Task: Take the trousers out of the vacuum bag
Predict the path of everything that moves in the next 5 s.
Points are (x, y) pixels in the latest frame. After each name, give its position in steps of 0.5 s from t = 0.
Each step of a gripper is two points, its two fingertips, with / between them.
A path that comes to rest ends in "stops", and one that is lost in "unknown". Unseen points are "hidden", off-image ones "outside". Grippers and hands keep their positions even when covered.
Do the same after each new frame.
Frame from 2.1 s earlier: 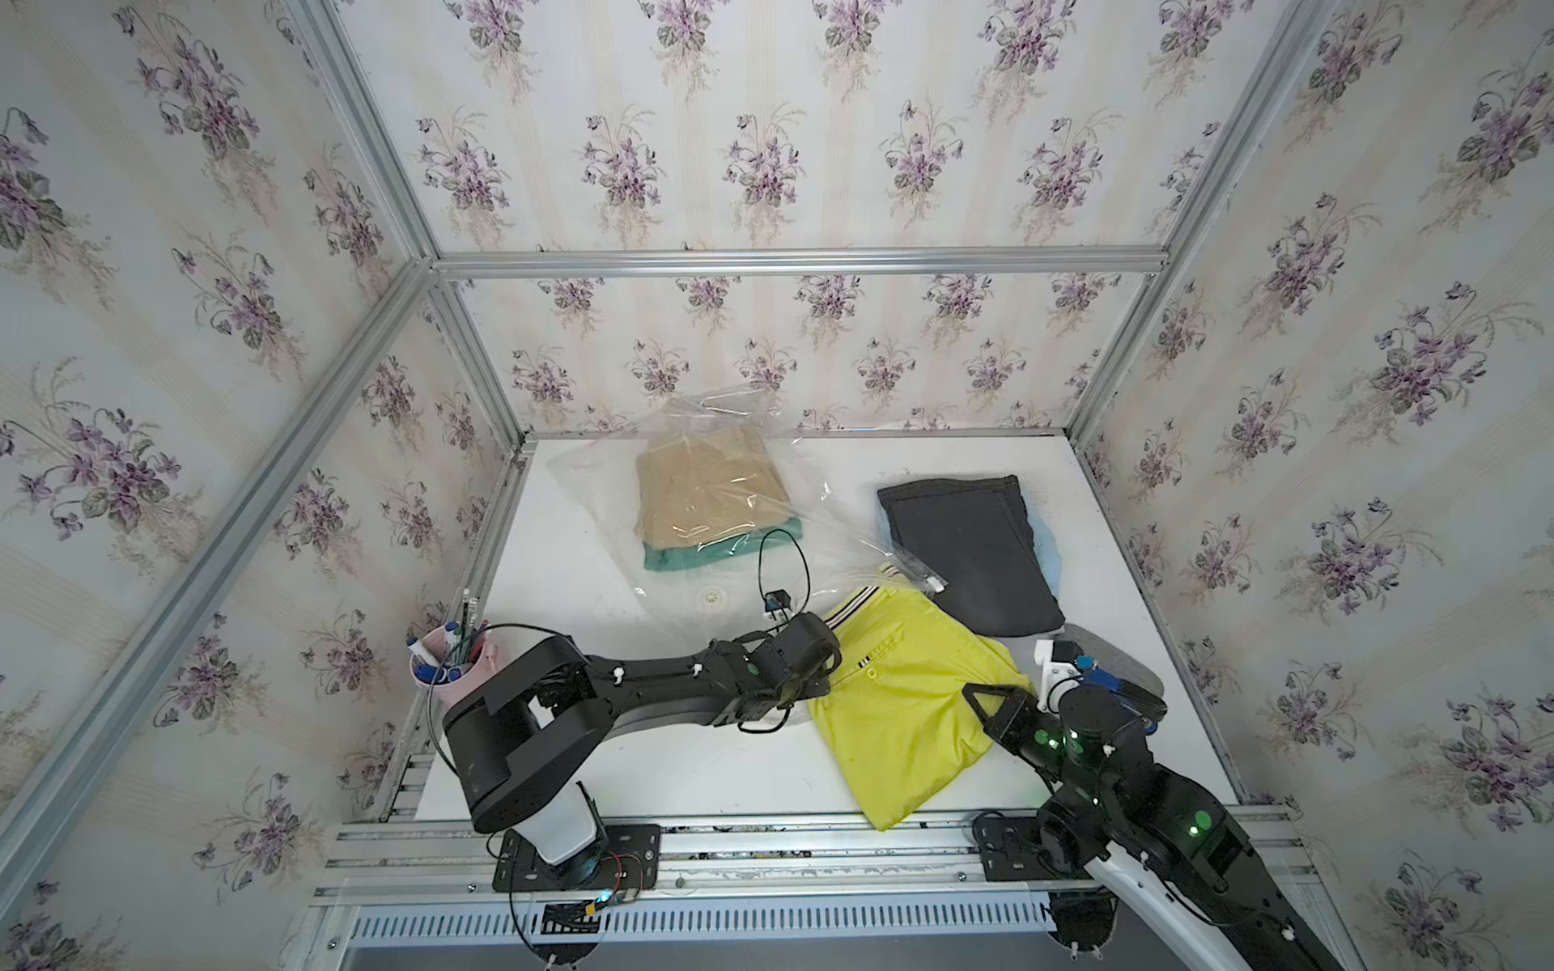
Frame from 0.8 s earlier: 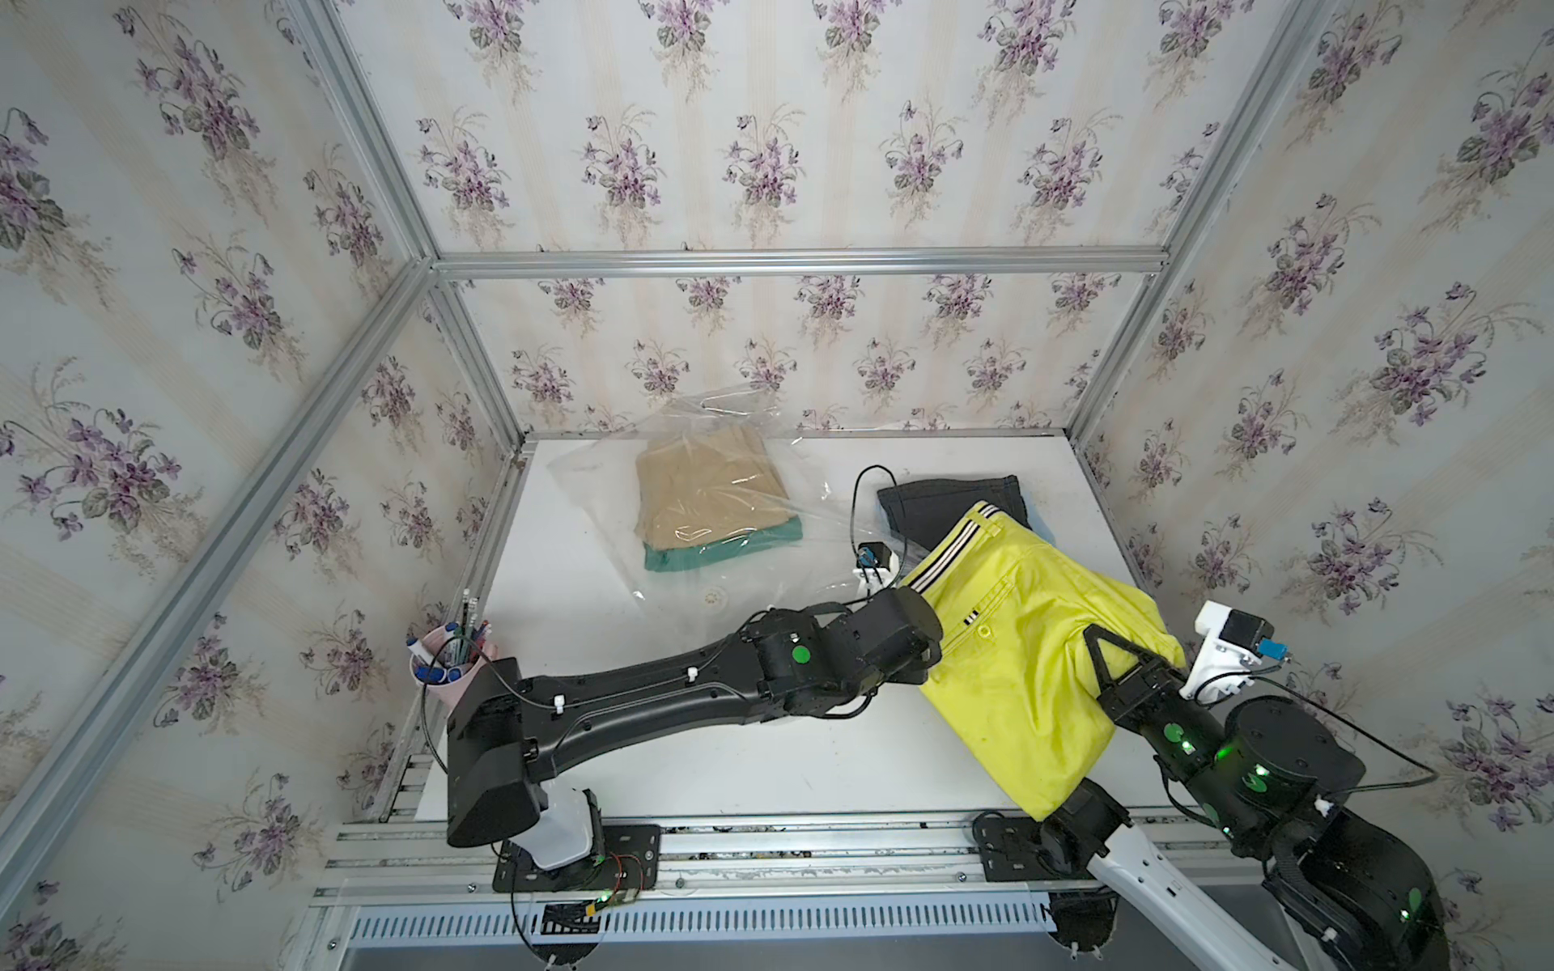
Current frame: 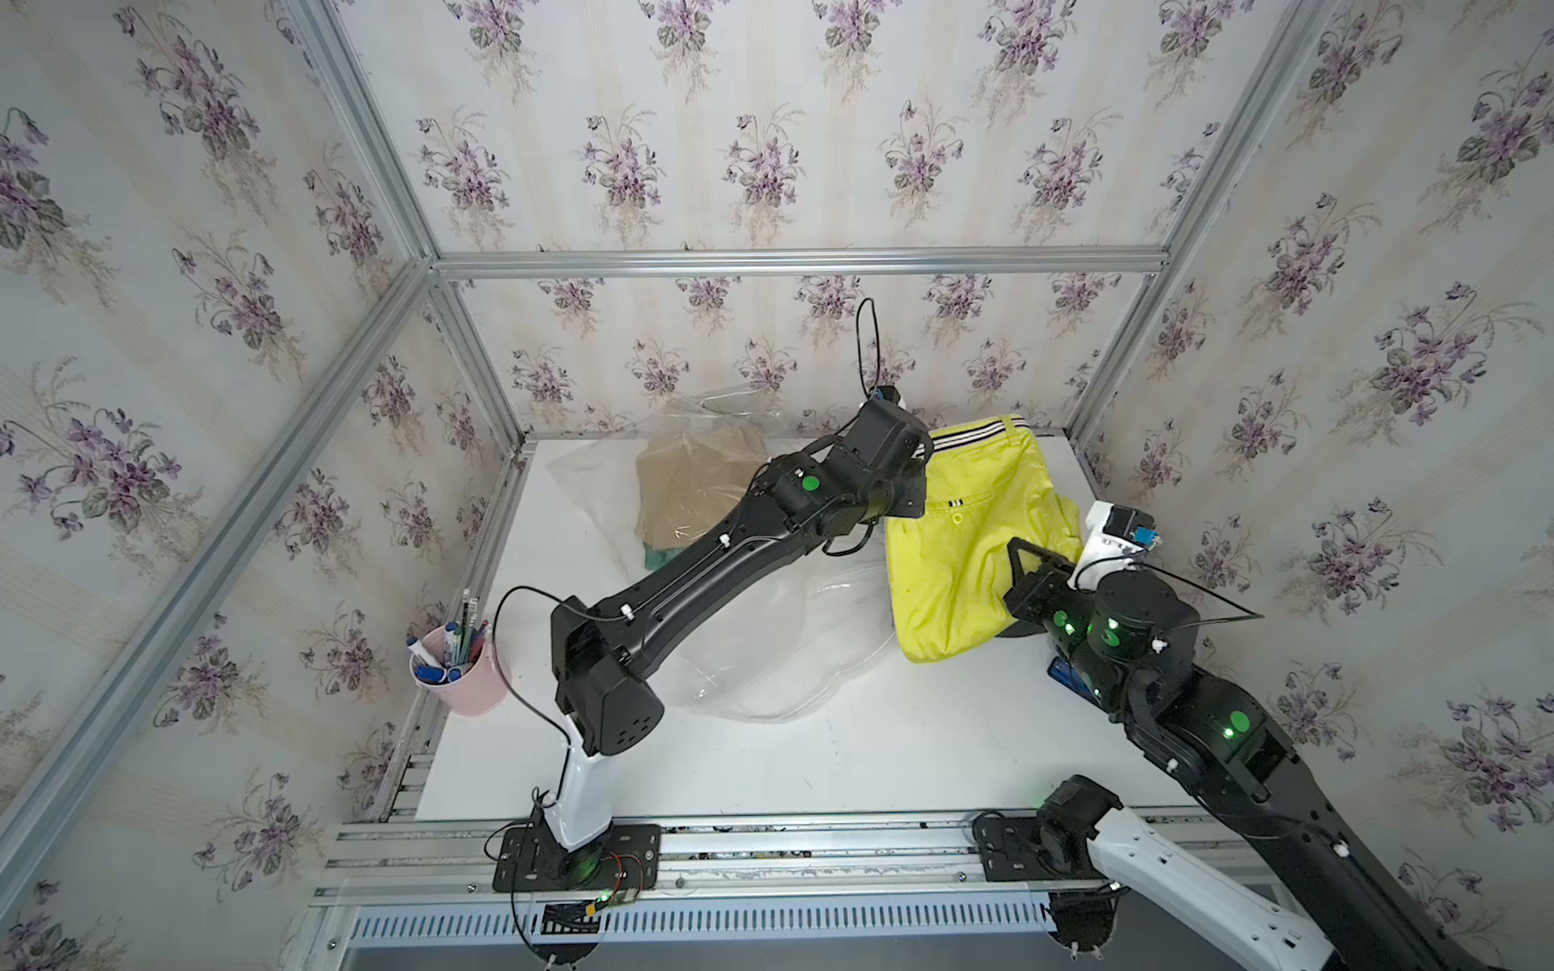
robot's left gripper: (906, 480)/(913, 480) (915, 446)/(921, 445) (914, 467)/(919, 466) (904, 477)/(913, 476) (889, 474)/(919, 470) (869, 462)/(925, 460) (816, 546)/(875, 558) (806, 566)/(866, 583) (768, 598)/(829, 619) (748, 626)/(811, 647) (743, 640)/(807, 664)
robot's right gripper: (1012, 543)/(1017, 545) (1026, 506)/(1032, 508) (1030, 539)/(1034, 543) (1037, 558)/(1041, 562) (1048, 550)/(1068, 573) (1067, 517)/(1102, 549) (1023, 559)/(1054, 590) (1025, 527)/(1059, 556) (946, 486)/(1000, 500) stops

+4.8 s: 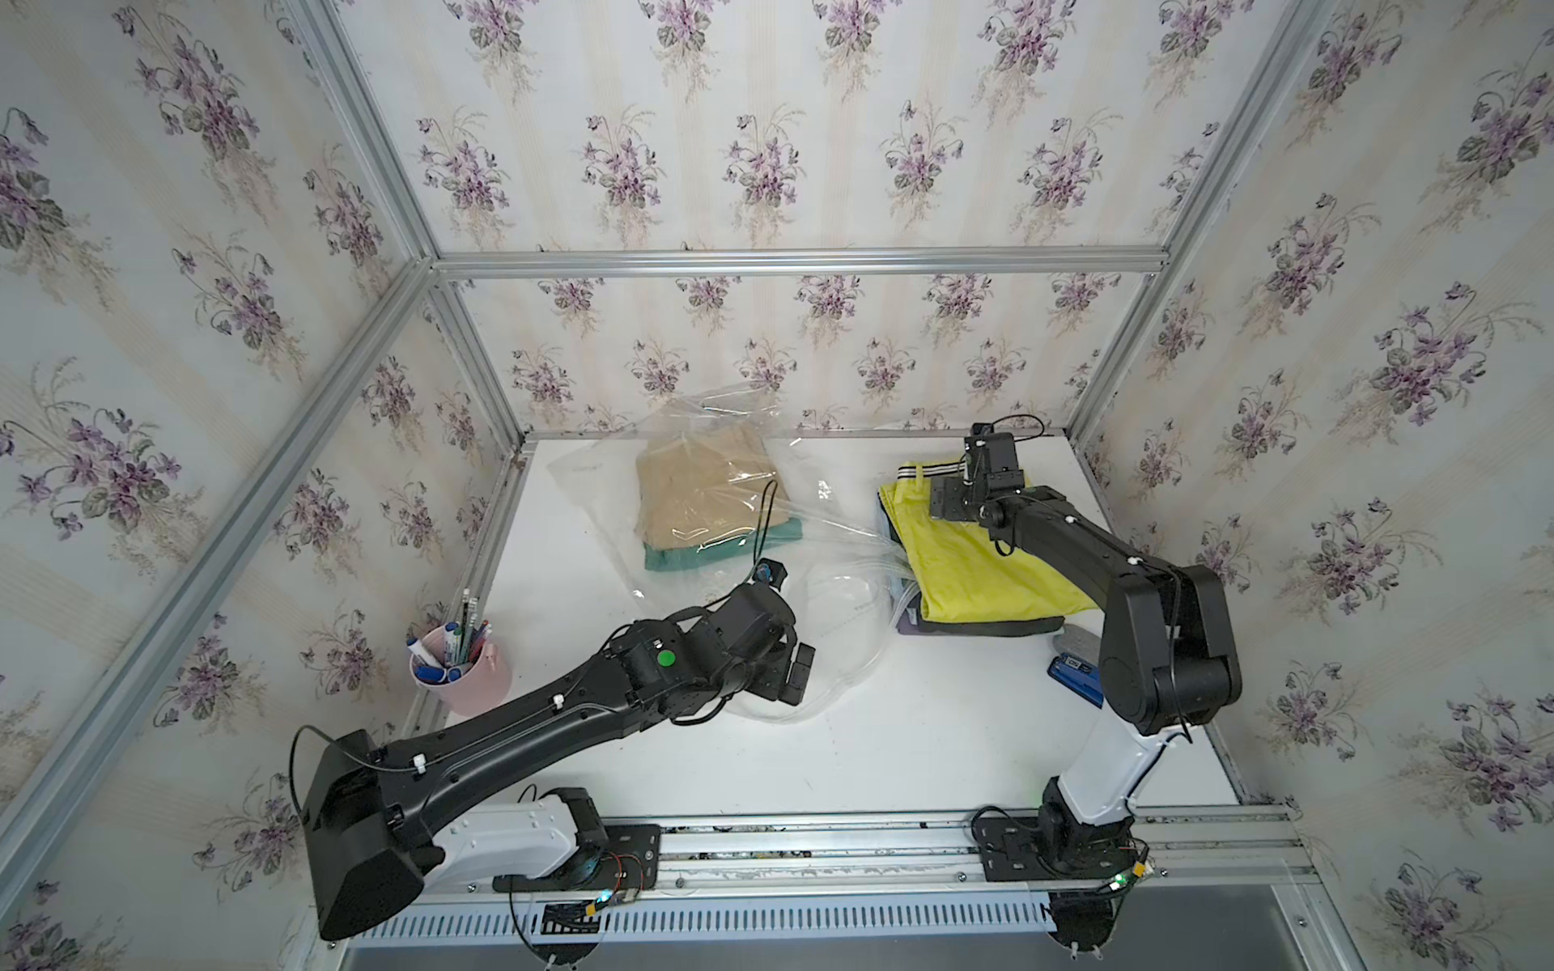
robot's left gripper: (746, 637)/(809, 662) (746, 638)/(811, 662) (768, 619)/(817, 634) (780, 609)/(782, 609) (764, 601)/(766, 602) (769, 601)/(771, 601) (770, 608)/(773, 609) (778, 619)/(780, 620) stops
robot's right gripper: (940, 493)/(996, 495) (923, 518)/(972, 523) (917, 600)/(945, 604) (855, 673)/(875, 672) (784, 672)/(806, 672) (738, 671)/(760, 672) (746, 595)/(763, 608) (763, 537)/(774, 552) (767, 516)/(777, 530) stops

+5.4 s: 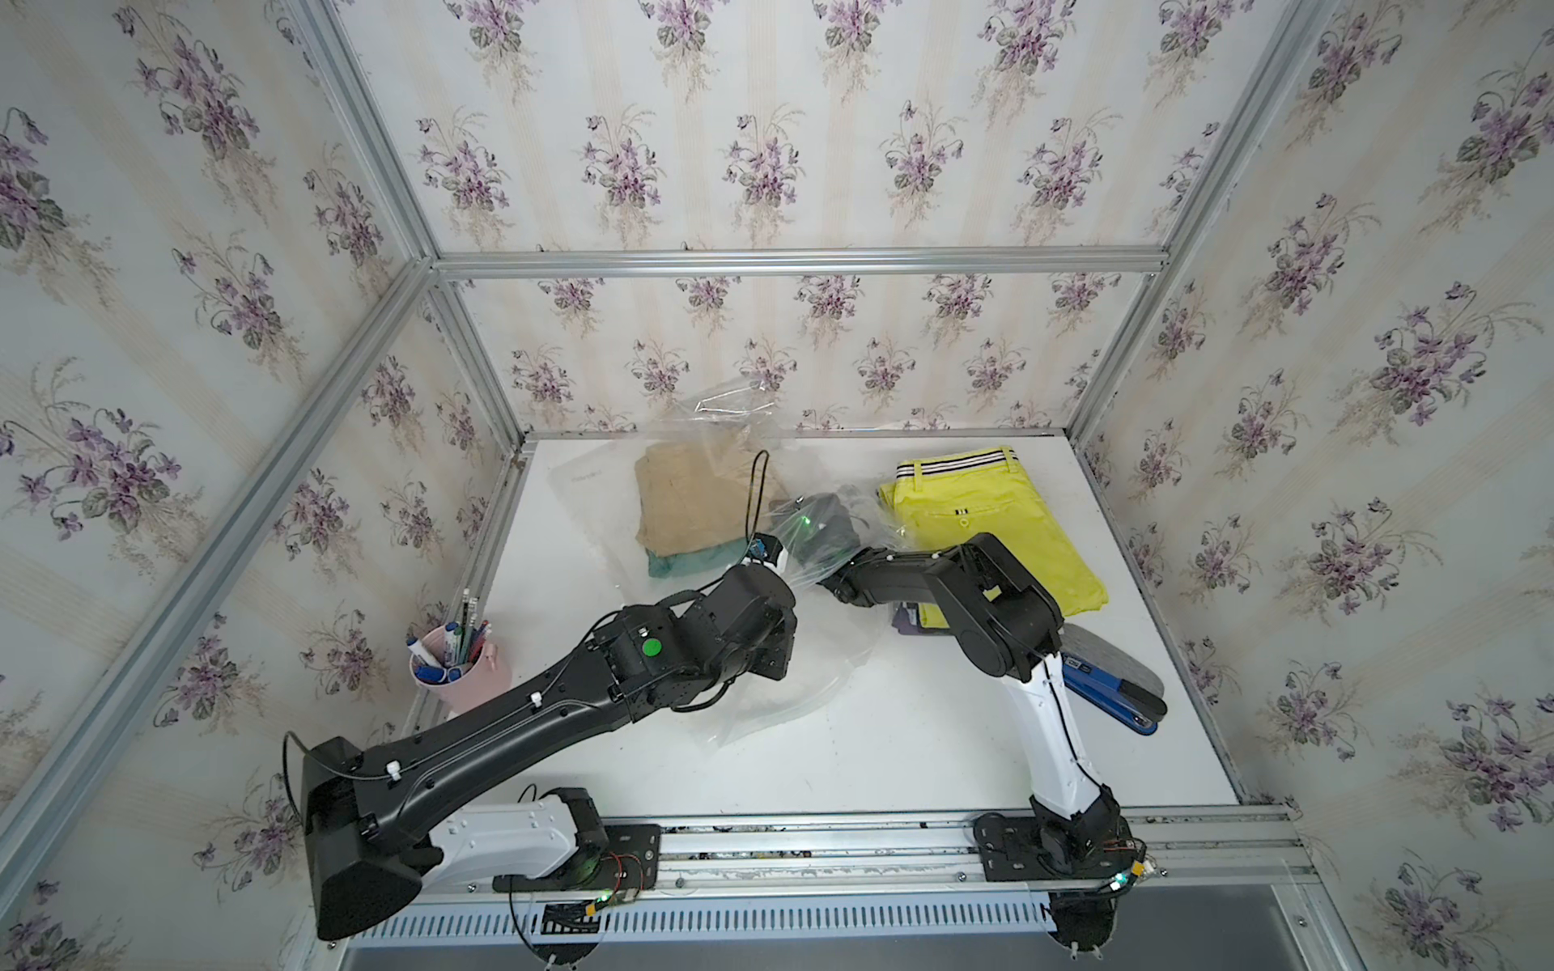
tan folded trousers: (709, 493) (709, 493) (711, 498) (721, 521) (731, 539) (730, 538) (720, 532) (723, 538) (736, 560) (743, 575) (743, 575)
green folded trousers: (716, 515) (716, 515) (719, 520) (731, 546) (743, 566) (742, 565) (732, 558) (736, 566) (748, 587) (753, 600) (753, 600)
clear plastic vacuum bag: (731, 553) (731, 553) (733, 555) (746, 565) (758, 573) (757, 573) (751, 569) (754, 573) (770, 591) (784, 609) (784, 609)
robot's left gripper: (779, 625)/(781, 626) (777, 623)/(779, 624) (761, 614)/(763, 615) (754, 604)/(756, 605) (754, 606)/(756, 607) (755, 608)/(758, 608) (757, 617)/(759, 617) (750, 612)/(752, 613) (732, 614)/(795, 628) (675, 672)/(738, 667) (659, 698)/(693, 677)
robot's right gripper: (773, 502)/(782, 518) (773, 503)/(778, 513) (759, 495)/(761, 499) (766, 529)/(768, 532) (785, 561)/(796, 575) (774, 566)/(792, 588) (769, 558)/(775, 568) (761, 542)/(763, 545) (780, 572)/(781, 574) (786, 585)/(787, 588) (786, 586)/(787, 589)

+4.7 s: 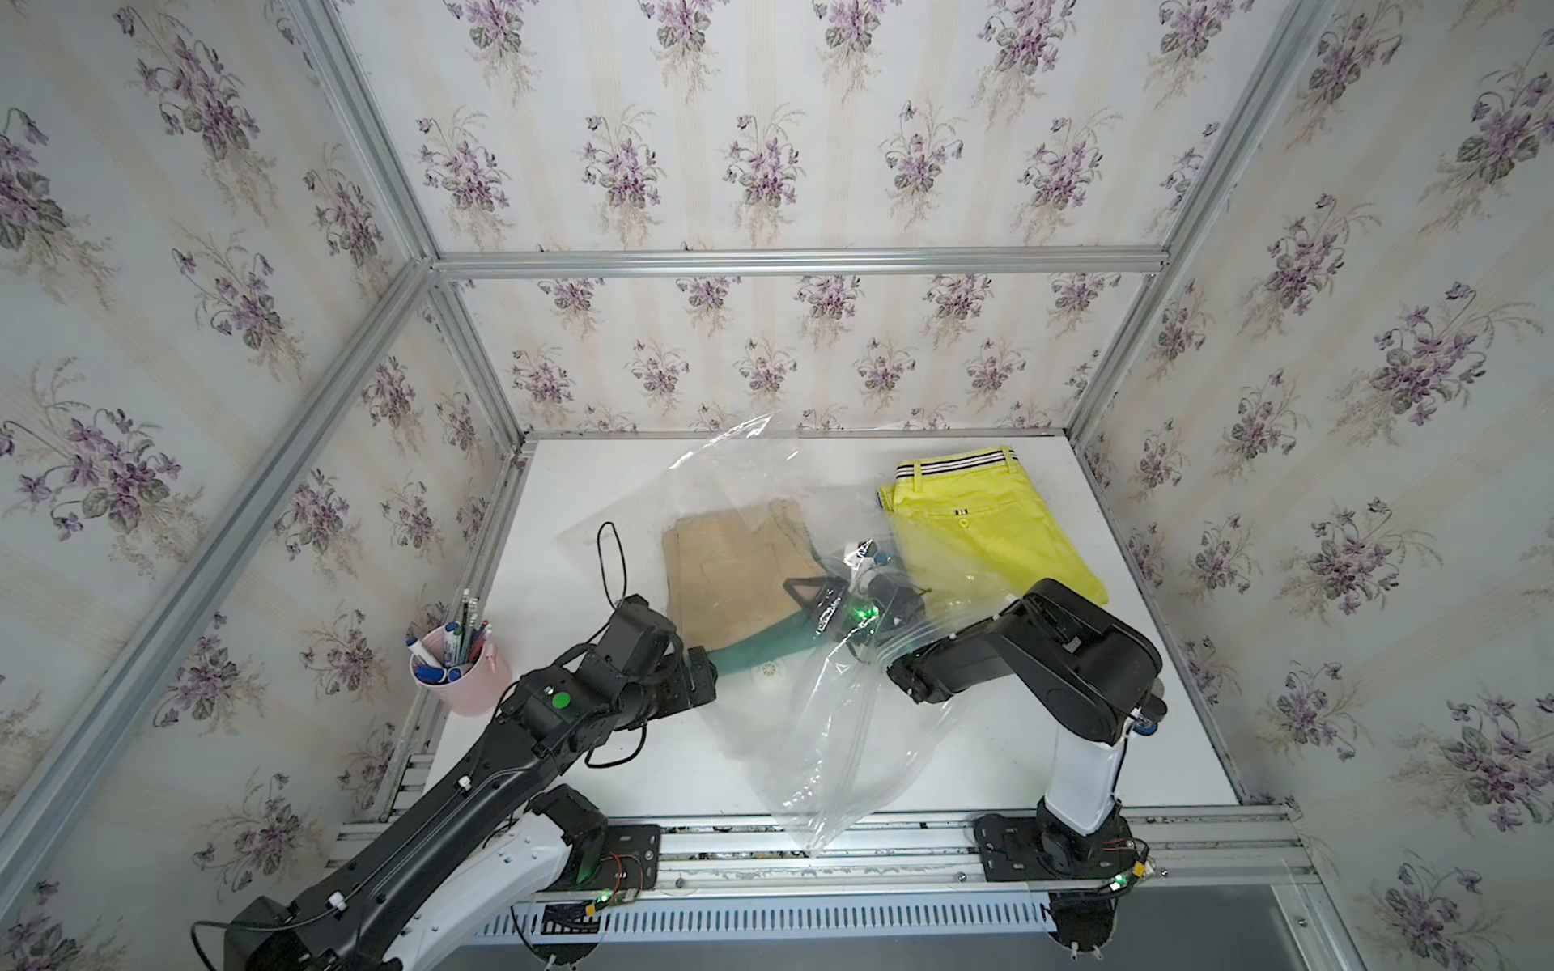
tan folded trousers: (743, 575) (743, 575) (743, 575) (743, 575) (748, 585) (769, 622) (800, 667) (825, 694) (838, 702) stops
green folded trousers: (753, 600) (753, 600) (753, 600) (752, 600) (755, 603) (763, 610) (768, 616) (777, 626) stops
robot's left gripper: (654, 693)/(716, 673) (667, 688)/(689, 673) (675, 677)/(688, 668) (675, 681)/(684, 675) (675, 671)/(677, 669) (670, 667)/(671, 666) (668, 668)/(669, 667) (661, 653)/(663, 652) (659, 626)/(699, 601) (685, 611)/(742, 594) (714, 631)/(772, 618)
robot's right gripper: (786, 586)/(787, 588) (786, 586)/(787, 588) (786, 585)/(787, 588) (785, 586)/(786, 588) (779, 577)/(780, 579) (812, 616)/(813, 619) (860, 670)/(862, 672) (903, 712)/(905, 715) (915, 723)/(918, 725) (911, 716)/(913, 719) (913, 709)/(915, 711)

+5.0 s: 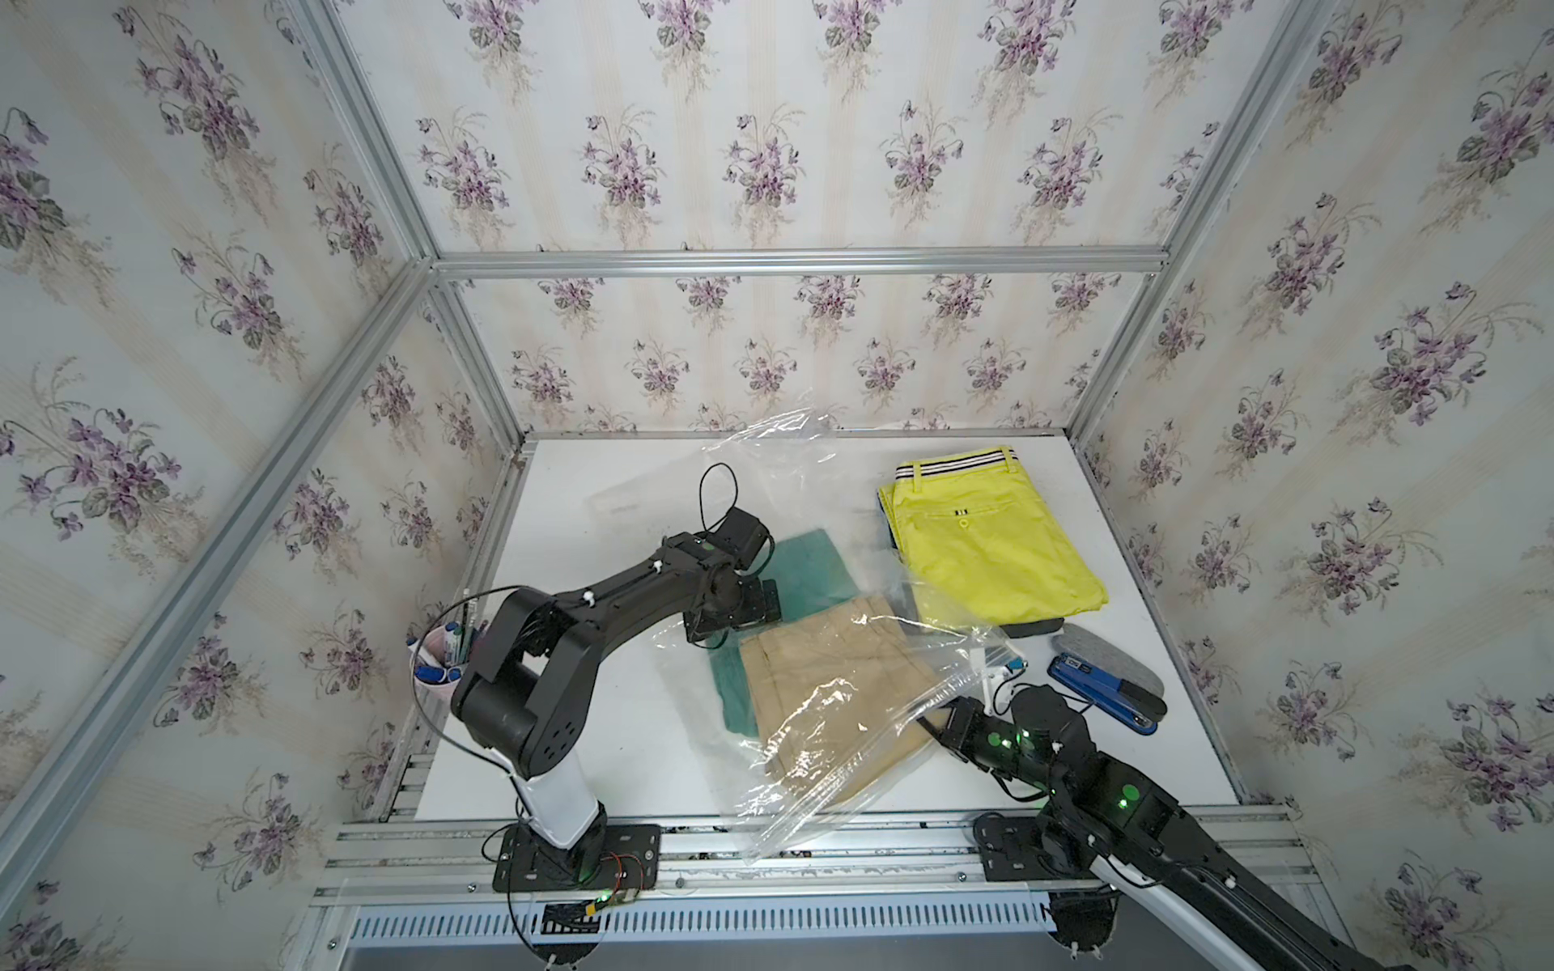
green folded trousers: (787, 621) (784, 617) (741, 585) (733, 576) stops
clear plastic vacuum bag: (789, 614) (784, 600) (731, 553) (722, 557) stops
robot's left gripper: (714, 631)/(772, 618) (706, 627)/(761, 613) (661, 589)/(710, 569) (649, 552)/(701, 529) (719, 580)/(778, 583) (787, 685)/(841, 742) (836, 714)/(891, 770) (810, 733)/(852, 770) (829, 759)/(840, 769) (833, 764)/(843, 774) (815, 763)/(848, 797)

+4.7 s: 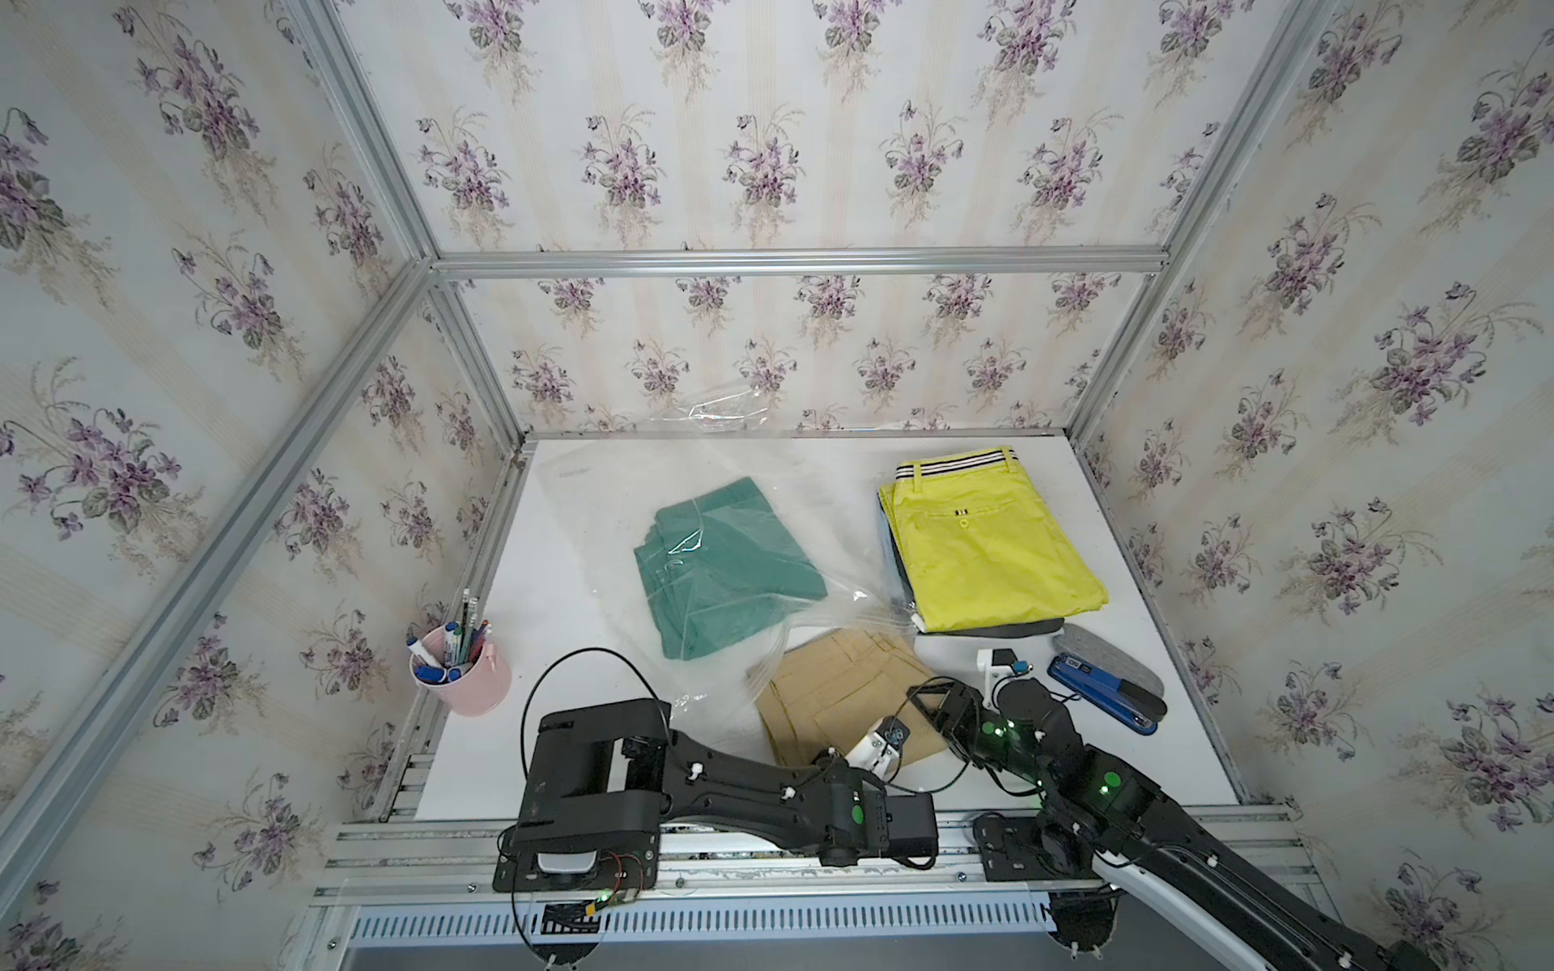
tan folded trousers: (847, 709) (849, 709) (857, 702) (895, 654) (932, 588) (938, 515) (962, 447) (967, 437) (971, 427) (973, 463) (975, 498)
robot's left gripper: (829, 764)/(847, 783) (816, 768)/(839, 792) (830, 762)/(839, 770) (856, 728)/(866, 738) (882, 656)/(893, 668) (873, 539)/(883, 548) (883, 442)/(893, 449) (885, 390)/(894, 397) (917, 415)/(926, 422) (932, 497)/(941, 504) (938, 554)/(956, 569)
robot's right gripper: (909, 694)/(923, 711) (914, 697)/(917, 701) (909, 672)/(913, 675) (923, 623)/(927, 624) (965, 559)/(970, 559) (951, 478)/(958, 479) (975, 399)/(980, 402) (973, 356)/(976, 358) (999, 390)/(1001, 393) (1023, 468)/(1026, 472) (1038, 530)/(1042, 535)

